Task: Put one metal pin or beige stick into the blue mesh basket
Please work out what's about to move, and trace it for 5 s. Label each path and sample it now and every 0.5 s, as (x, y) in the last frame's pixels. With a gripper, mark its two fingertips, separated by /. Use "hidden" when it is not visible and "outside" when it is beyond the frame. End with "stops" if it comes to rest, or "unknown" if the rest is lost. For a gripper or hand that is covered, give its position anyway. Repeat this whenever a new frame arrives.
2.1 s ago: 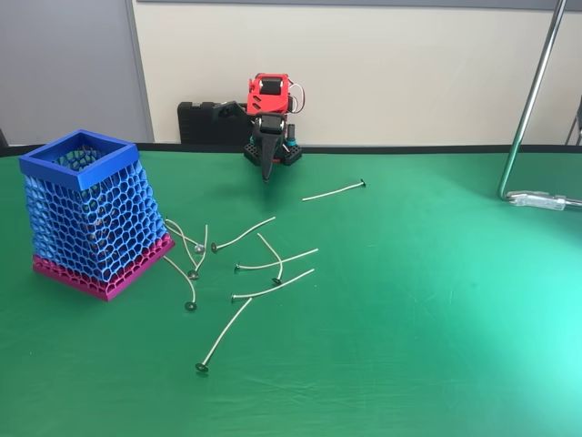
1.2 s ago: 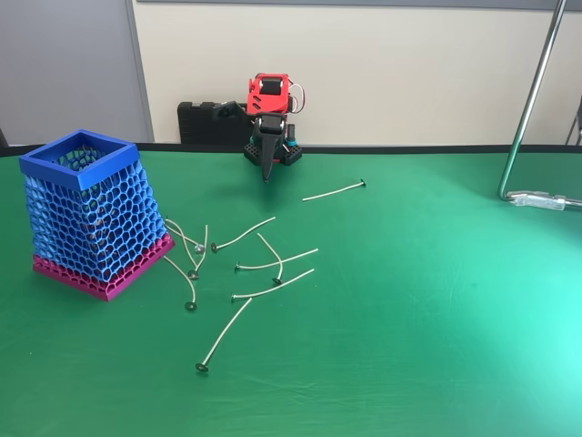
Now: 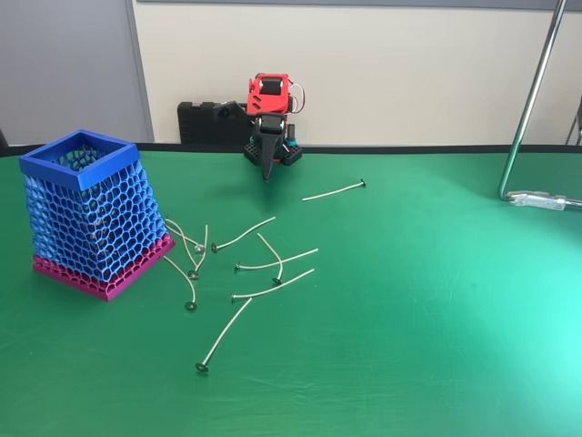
gripper: (265, 183)/(265, 183) (265, 183)/(265, 183) (265, 183)/(265, 183) (265, 183)/(265, 183) (265, 176)/(265, 176) (256, 175)/(256, 175) (237, 185)/(237, 185) (233, 196)/(233, 196) (248, 214)/(248, 214) (239, 218)/(240, 218) (232, 228)/(232, 228)

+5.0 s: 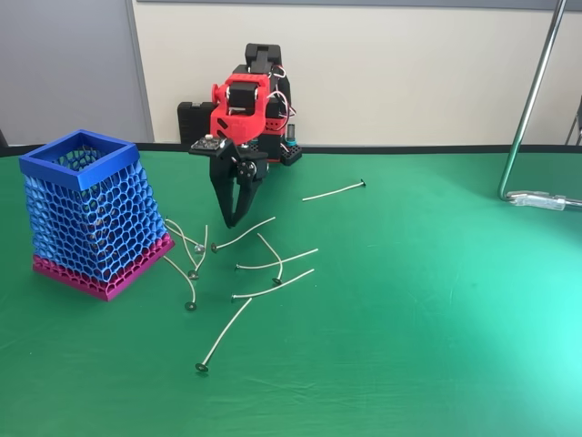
beige wick with metal base: (276, 261) (276, 261) (276, 261) (276, 261) (276, 261) (277, 261) (279, 259) (282, 252) (282, 204) (238, 157) (183, 113)
beige wick with metal base: (276, 258) (276, 258) (276, 258) (276, 258) (276, 258) (276, 258) (278, 257) (284, 254) (312, 263) (318, 266) (318, 266)
gripper: (232, 228)/(232, 228) (236, 231)/(236, 231) (238, 245)/(238, 245) (233, 252)/(243, 254) (231, 259)/(243, 261) (234, 264)/(245, 266) (234, 266)/(237, 267) (239, 265)/(239, 265) (243, 213)/(243, 213) (201, 132)/(201, 132) (140, 100)/(140, 100)

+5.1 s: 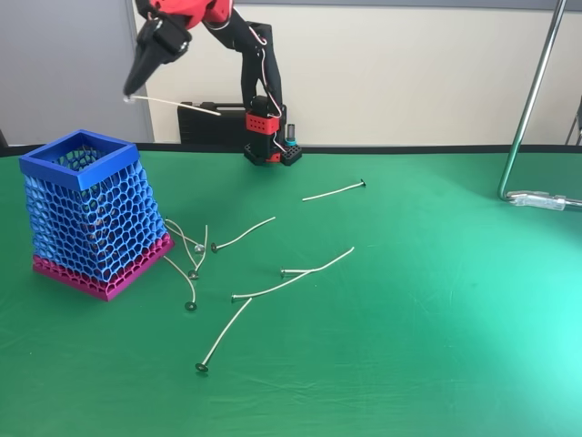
beige wick with metal base: (172, 104) (136, 108) (100, 113) (77, 136) (69, 157) stops
gripper: (126, 97)/(126, 97) (65, 77)/(65, 77) (51, 95)/(51, 95) (40, 101)/(40, 96) (66, 88)/(67, 86) (143, 104)/(143, 104) (237, 146)/(237, 146) (259, 166)/(259, 166) (263, 181)/(263, 181) stops

